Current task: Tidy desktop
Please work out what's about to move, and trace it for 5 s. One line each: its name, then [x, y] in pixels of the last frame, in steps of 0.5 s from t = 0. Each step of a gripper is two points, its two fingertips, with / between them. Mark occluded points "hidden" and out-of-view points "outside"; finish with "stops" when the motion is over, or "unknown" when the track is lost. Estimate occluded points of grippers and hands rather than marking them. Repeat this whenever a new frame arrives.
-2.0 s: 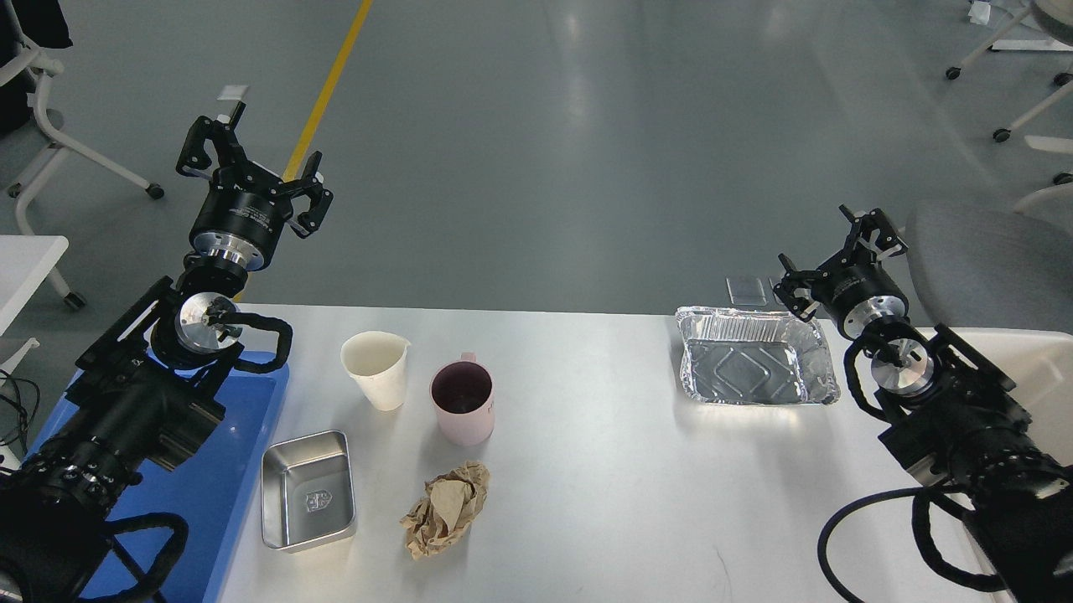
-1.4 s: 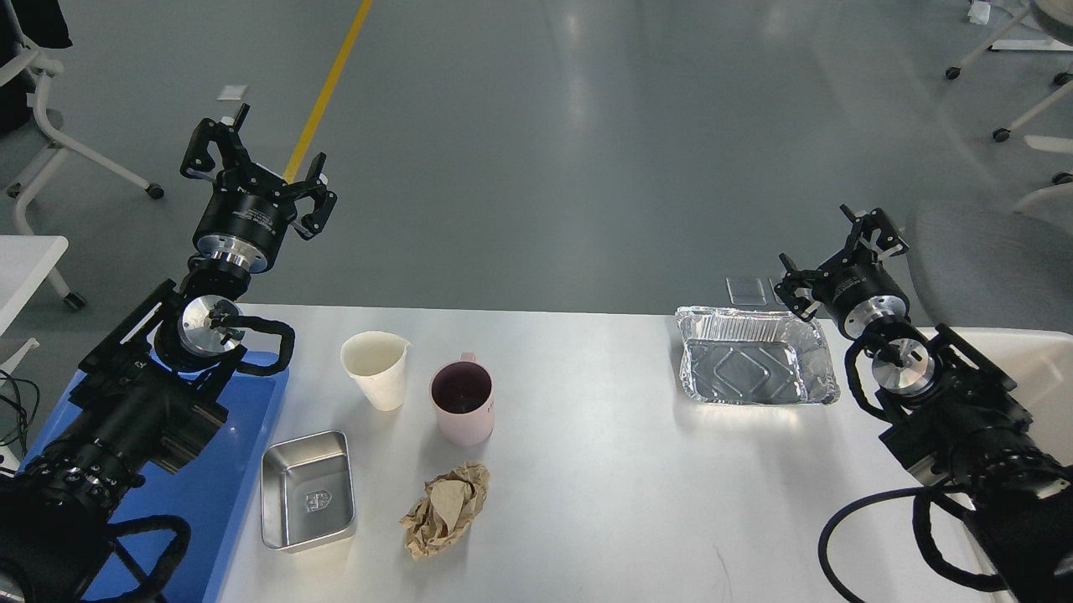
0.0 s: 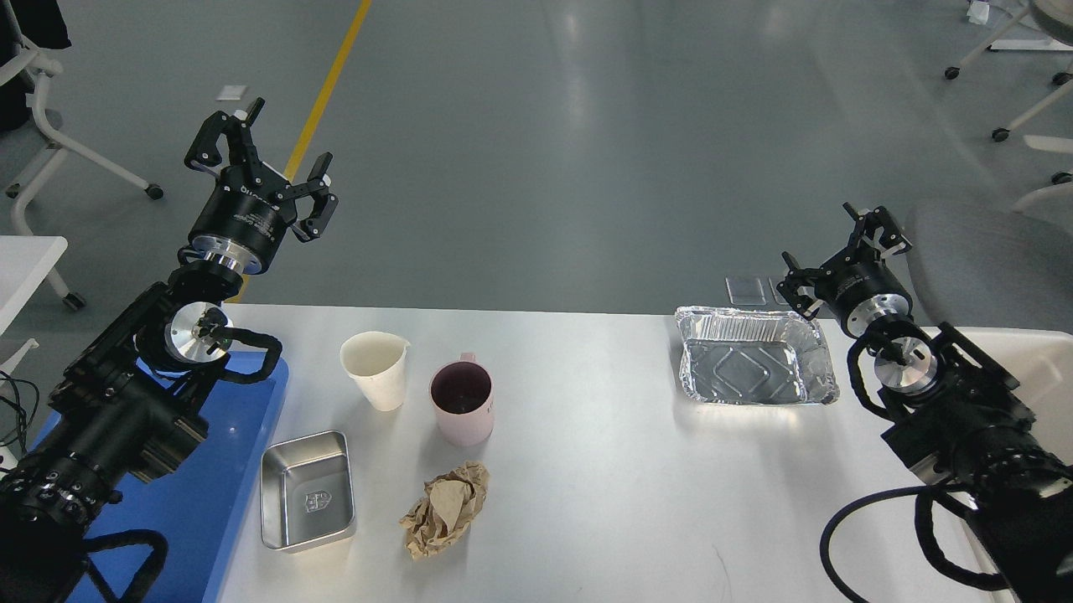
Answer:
robot's left gripper: [269, 103]/[328, 150] [293, 127]/[326, 181] [321, 193]/[332, 247] [232, 210]/[229, 249] [175, 218]/[150, 256] [119, 273]/[64, 297] [60, 306]/outside [16, 300]/outside [62, 310]/outside [222, 310]/[159, 308] [368, 352]/[317, 353]
robot's right gripper: [841, 203]/[786, 247] [839, 204]/[784, 249] [840, 213]/[785, 257] [831, 211]/[777, 255] [823, 214]/[770, 258] stops

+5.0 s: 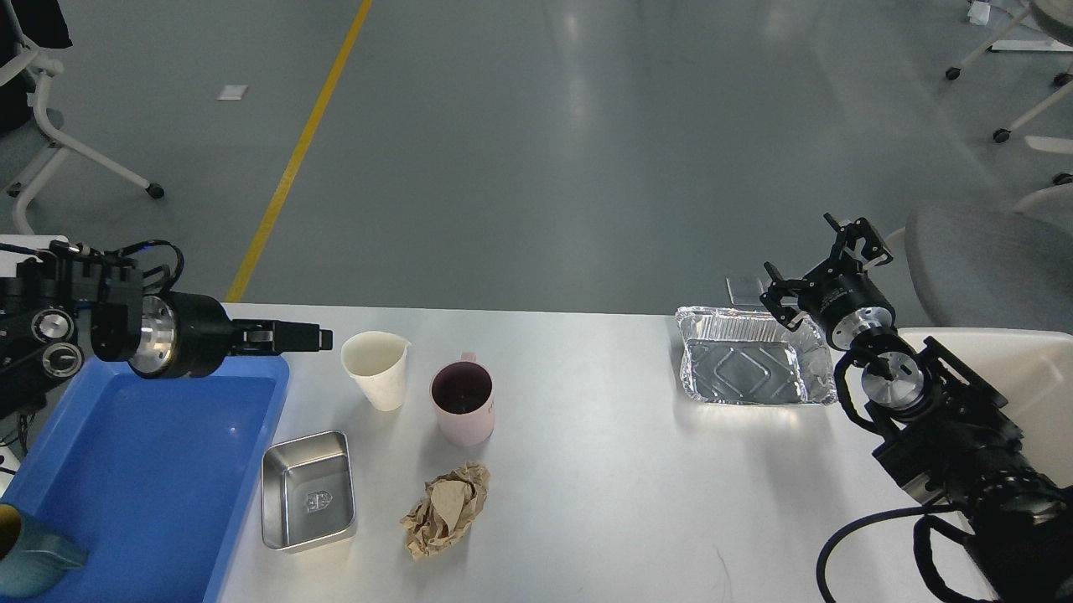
pink HOME mug: [463, 400] [463, 400] [463, 400] [463, 400] [463, 400] [472, 408] [482, 421] [489, 417] [439, 353] [336, 250] [234, 163]
robot's left gripper: [357, 346]/[305, 347] [427, 395]/[378, 398] [457, 394]/[409, 403] [461, 360]/[413, 373] [473, 386]/[427, 394] [450, 402]/[432, 405] [449, 420]/[449, 420] [454, 414]/[454, 414] [411, 347]/[411, 347] [335, 211]/[335, 211] [185, 162]/[185, 162]
robot's right gripper: [822, 213]/[769, 257] [819, 216]/[766, 261] [820, 222]/[768, 267] [810, 235]/[760, 280] [811, 236]/[761, 281] [810, 236]/[760, 281] [810, 237]/[760, 282] [809, 236]/[759, 281] [807, 230]/[757, 275] stops

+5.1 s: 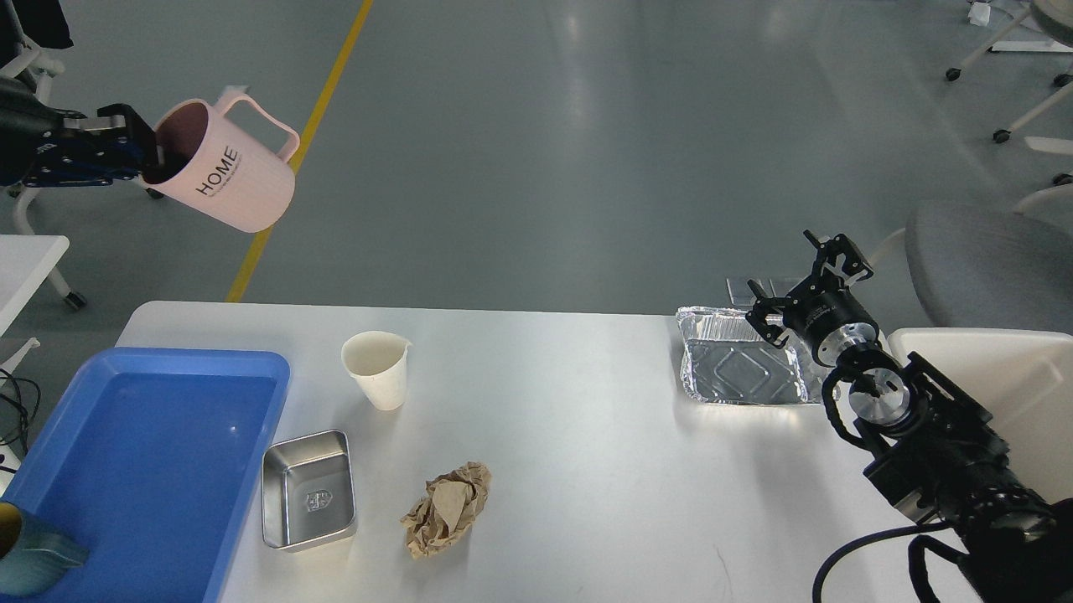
pink HOME mug: [223, 164] [158, 267] [110, 431] [131, 485] [129, 540] [134, 573] [133, 568] stops
robot's left gripper: [165, 165]/[165, 165] [110, 255]/[110, 255] [71, 416]/[71, 416] [95, 477]/[95, 477] [97, 531]/[97, 531] [101, 565]/[101, 565] [107, 546]/[79, 547] [124, 513]/[61, 514] [198, 505]/[146, 503] [142, 428]/[86, 431] [63, 248]/outside

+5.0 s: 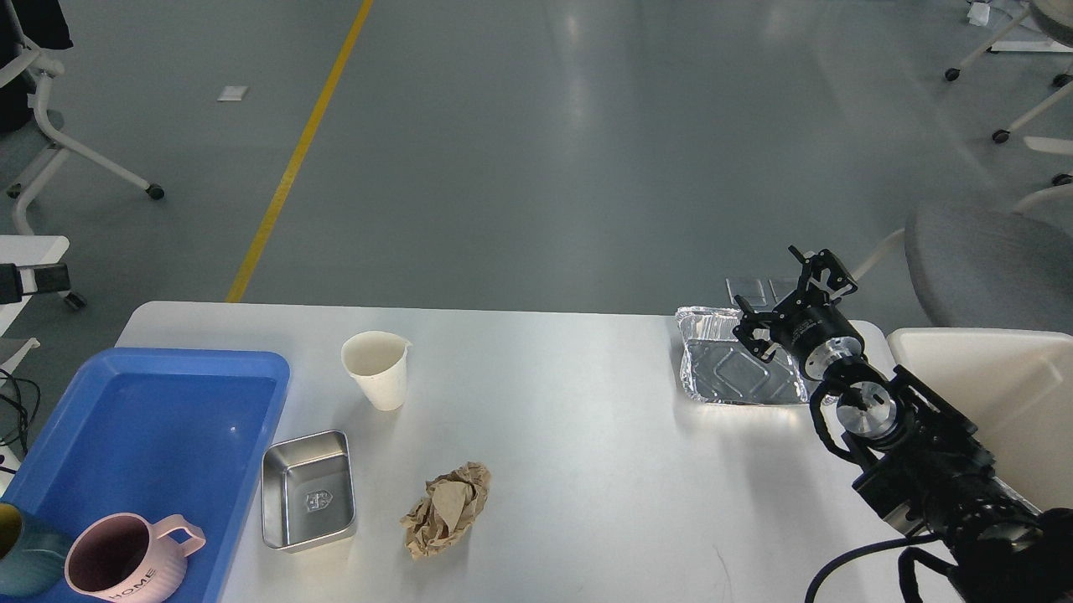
small stainless steel tray: [308, 491] [308, 491] [308, 491] [308, 491] [308, 491] [310, 491] [315, 489] [315, 489] [324, 488] [282, 460] [202, 346]
robot's left gripper: [68, 259]/[2, 263] [53, 228]/outside [195, 340]/[138, 350] [260, 444]/[209, 458] [282, 481]/[239, 494] [283, 489]/[248, 501] [294, 502]/[270, 511] [282, 520]/[278, 522] [285, 518]/[285, 518] [245, 494]/[245, 494] [154, 376]/[154, 376]

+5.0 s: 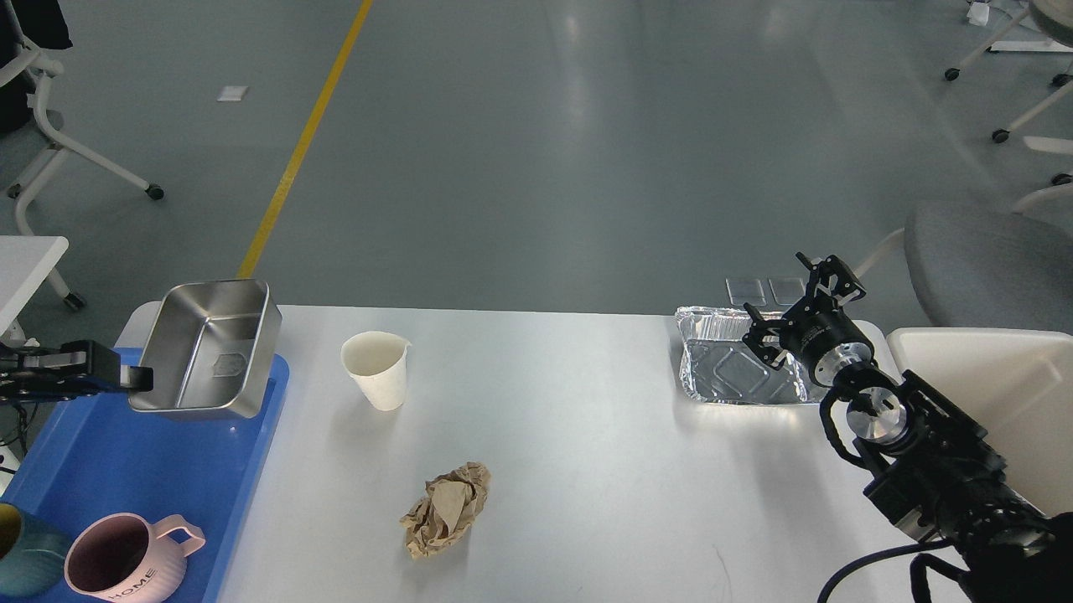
small stainless steel tray: [208, 348] [89, 295] [40, 327] [79, 388] [157, 425] [172, 430] stops
robot's left gripper: [158, 380]/[158, 380] [44, 315]/[44, 315] outside [49, 431]/[49, 431] [122, 458]/[122, 458] [145, 452]/[121, 467] [158, 399]/[131, 418] [183, 141]/[150, 182] outside/[113, 13] [188, 39]/[248, 105] [233, 59]/[302, 112]
robot's right gripper: [795, 252]/[748, 298] [793, 253]/[746, 299] [796, 253]/[749, 299] [800, 262]/[753, 307] [805, 265]/[758, 310] [805, 265]/[758, 310] [802, 265]/[755, 311] [801, 265]/[755, 311] [803, 252]/[755, 298] [811, 230]/[758, 274] [827, 219]/[771, 263]

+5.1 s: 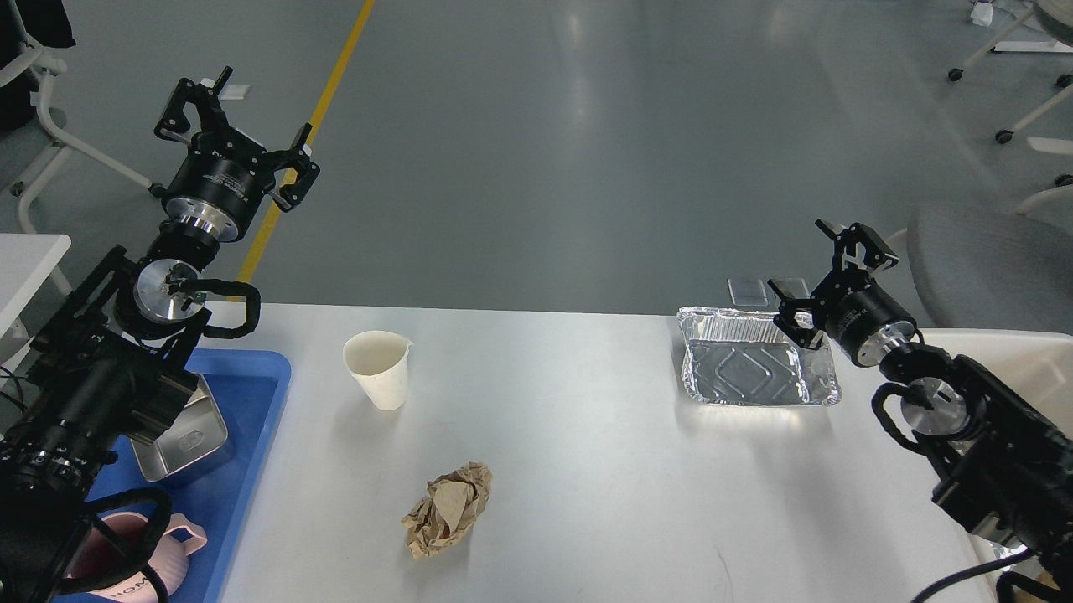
robot's left gripper: [237, 72]/[307, 123] [247, 99]/[317, 147] [257, 111]/[327, 158] [260, 110]/[330, 158] [260, 111]/[329, 158] [260, 115]/[328, 163] [254, 125]/[321, 173] [245, 122]/[312, 170] [245, 122]/[313, 170] [252, 132]/[319, 179] [257, 138]/[323, 185]
robot's right gripper: [815, 218]/[771, 271] [919, 279]/[937, 338] outside outside outside [1050, 318]/outside [892, 353]/[951, 368] [823, 322]/[883, 322] [801, 318]/[863, 311] [796, 339]/[858, 332] [806, 366]/[862, 366]

